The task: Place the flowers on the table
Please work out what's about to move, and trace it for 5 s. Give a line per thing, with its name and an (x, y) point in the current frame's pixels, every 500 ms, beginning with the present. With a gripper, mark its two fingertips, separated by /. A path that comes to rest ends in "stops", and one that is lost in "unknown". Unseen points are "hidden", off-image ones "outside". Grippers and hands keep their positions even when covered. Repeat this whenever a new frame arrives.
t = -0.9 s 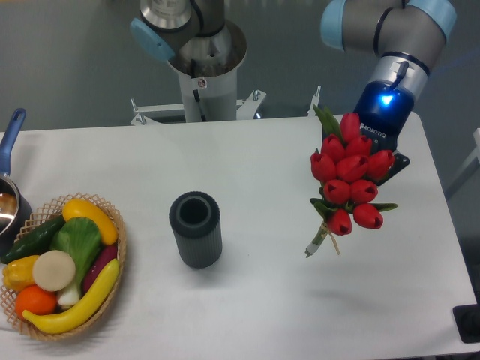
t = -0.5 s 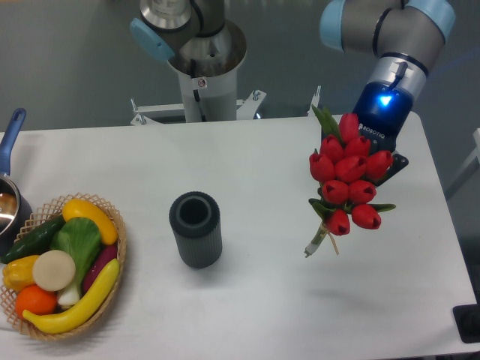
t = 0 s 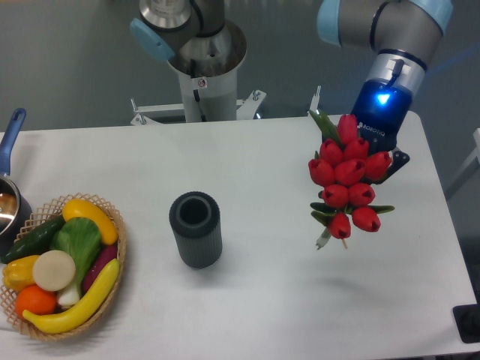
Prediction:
red tulip bouquet: (349, 180) (343, 189) (314, 210) (304, 215) (310, 238) (311, 254) (304, 257) stops
gripper: (350, 202)/(328, 193) (358, 199)/(336, 192) (336, 210)/(317, 203) (329, 208)/(314, 199) (336, 233)/(322, 224) (333, 248)/(319, 238) (333, 253)/(310, 236) (340, 241)/(305, 217) (376, 206)/(343, 176) (403, 154)/(373, 122) (407, 147)/(375, 117)

